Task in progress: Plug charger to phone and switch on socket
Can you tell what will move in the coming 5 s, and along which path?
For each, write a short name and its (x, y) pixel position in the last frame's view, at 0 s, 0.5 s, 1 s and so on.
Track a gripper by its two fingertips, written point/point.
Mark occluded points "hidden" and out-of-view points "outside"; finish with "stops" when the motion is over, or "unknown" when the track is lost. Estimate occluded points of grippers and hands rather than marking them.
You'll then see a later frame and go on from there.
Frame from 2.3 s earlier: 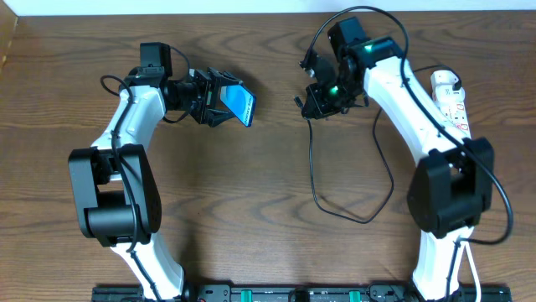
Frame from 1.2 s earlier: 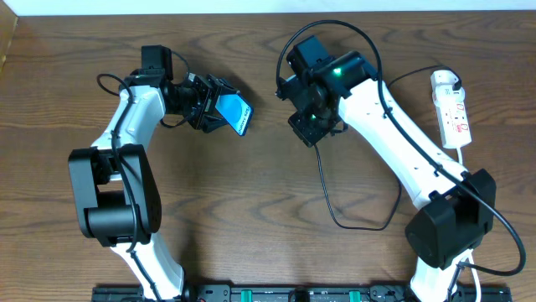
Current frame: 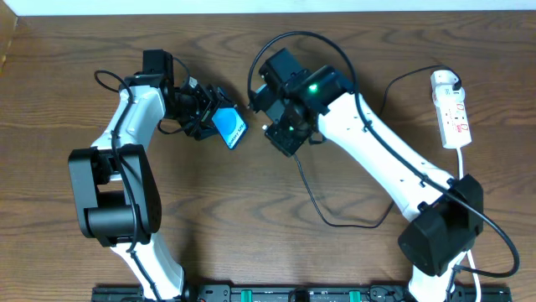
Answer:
blue-screen Galaxy phone: (224, 121) (220, 125) (219, 127) (219, 128) (218, 128) (216, 129) (214, 130) (199, 120) (209, 116) (216, 112) (218, 109)
robot's left gripper: (216, 124)/(231, 105) (212, 130)/(228, 111) (210, 132)/(227, 113) (210, 132)/(227, 113) (209, 132)/(226, 113) (209, 132)/(226, 113) (204, 135)/(222, 117) (186, 122)/(207, 104) (194, 112)/(218, 96) (206, 112)/(229, 94) (207, 113)/(228, 93)
robot's right gripper: (281, 142)/(281, 142) (269, 149)/(269, 149) (269, 154)/(269, 154) (266, 157)/(266, 157) (263, 160)/(263, 160) (260, 159)/(260, 159) (257, 163)/(257, 163) (271, 142)/(271, 142) (289, 123)/(291, 123) (276, 114)/(310, 118) (293, 102)/(327, 108)

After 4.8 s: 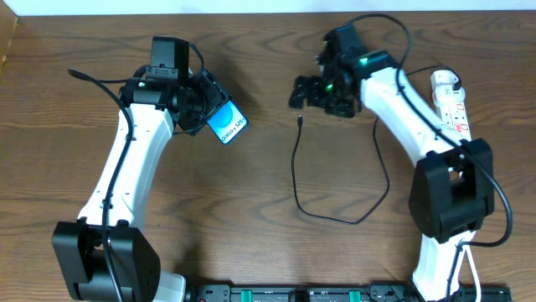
blue-screen Galaxy phone: (218, 112) (219, 104) (219, 98) (220, 95) (223, 95) (226, 94) (238, 88) (253, 74) (248, 61) (243, 54) (238, 53)
robot's left gripper: (207, 113)/(228, 94) (209, 106)/(227, 83) (214, 105)/(222, 76) (218, 105)/(220, 75) (224, 106)/(225, 75) (227, 107)/(228, 75) (229, 105)/(231, 74) (225, 97)/(237, 70) (226, 78)/(238, 55) (225, 64)/(230, 48) (218, 58)/(219, 45)
robot's right gripper: (293, 103)/(328, 110) (279, 92)/(308, 98) (263, 80)/(284, 84) (243, 91)/(262, 90) (226, 99)/(238, 96) (231, 96)/(231, 96) (236, 93)/(236, 93) (261, 71)/(261, 71) (252, 58)/(252, 58) (238, 51)/(238, 51) (235, 51)/(235, 51)

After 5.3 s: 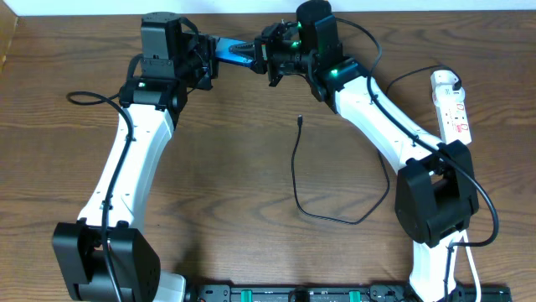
blue-screen Galaxy phone: (235, 52) (231, 48) (229, 46) (210, 55) (218, 78) (233, 106) (250, 117) (259, 118) (257, 116) stops
robot's left gripper: (217, 50)/(217, 37) (217, 42)/(217, 39) (217, 38)/(216, 37) (204, 39)/(204, 38) (215, 53)/(216, 52) (232, 91)/(233, 90) (247, 102)/(248, 101) (252, 105)/(253, 104) (250, 102)/(250, 101) (251, 98)/(251, 97) (249, 97)/(250, 96)
robot's right gripper: (231, 52)/(231, 52) (231, 47)/(231, 47) (225, 41)/(229, 57) (262, 46)/(280, 71) (287, 80)/(310, 86) (270, 85)/(278, 85) (259, 97)/(262, 97) (258, 97)/(259, 97) (263, 106)/(264, 106) (262, 112)/(262, 112) (259, 114)/(259, 114)

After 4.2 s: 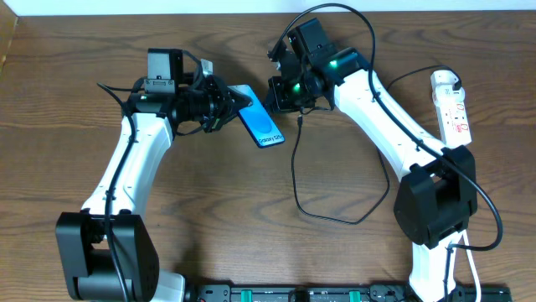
blue-screen Galaxy phone: (256, 116) (256, 115) (256, 115) (257, 115) (262, 118) (258, 120) (250, 116) (233, 111) (221, 109) stops
robot's left gripper: (250, 101)/(251, 100) (250, 98)/(251, 97) (250, 98)/(251, 97) (259, 103)/(259, 102) (260, 104)/(261, 103) (260, 104)/(262, 103) (258, 102)/(259, 101) (220, 91)/(221, 90) stops
robot's right gripper: (263, 108)/(263, 108) (261, 114)/(261, 114) (259, 114)/(259, 114) (259, 105)/(259, 105) (258, 103)/(258, 103) (252, 103)/(252, 103) (259, 111)/(266, 110) (272, 106)/(293, 103) (286, 122)/(304, 122) (291, 131)/(305, 131) (292, 133)/(303, 133)

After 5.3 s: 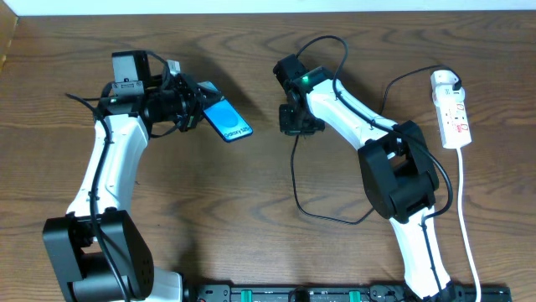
blue-screen Galaxy phone: (222, 112) (222, 112) (223, 98) (215, 78) (204, 65) stops
black charger cable: (377, 149) (377, 149) (375, 146) (370, 142) (365, 141) stops
robot's left gripper: (221, 96)/(221, 95) (221, 96)/(221, 95) (226, 77)/(226, 76) (220, 54)/(220, 53) (206, 44)/(207, 44) stops
robot's right gripper: (293, 131)/(299, 131) (294, 129)/(294, 129) (295, 100)/(295, 100) (275, 107)/(275, 107) (248, 119)/(248, 119) (241, 119)/(241, 119) (242, 118)/(242, 118) (245, 116)/(245, 116) stops

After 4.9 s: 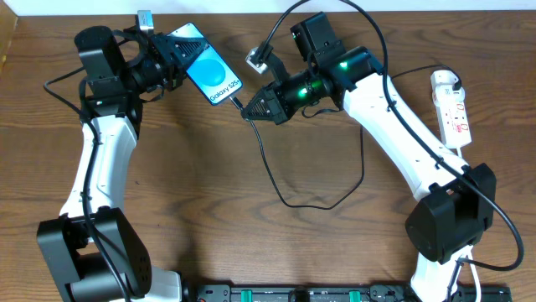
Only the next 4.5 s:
robot's right gripper: (244, 115)/(244, 115) (244, 114)/(244, 114) (244, 114)/(244, 114) (235, 121)/(235, 121) (247, 113)/(247, 113) (248, 112)/(248, 112) (247, 113)/(247, 113) (243, 116)/(243, 116) (242, 116)/(242, 116) (245, 113)/(245, 113)

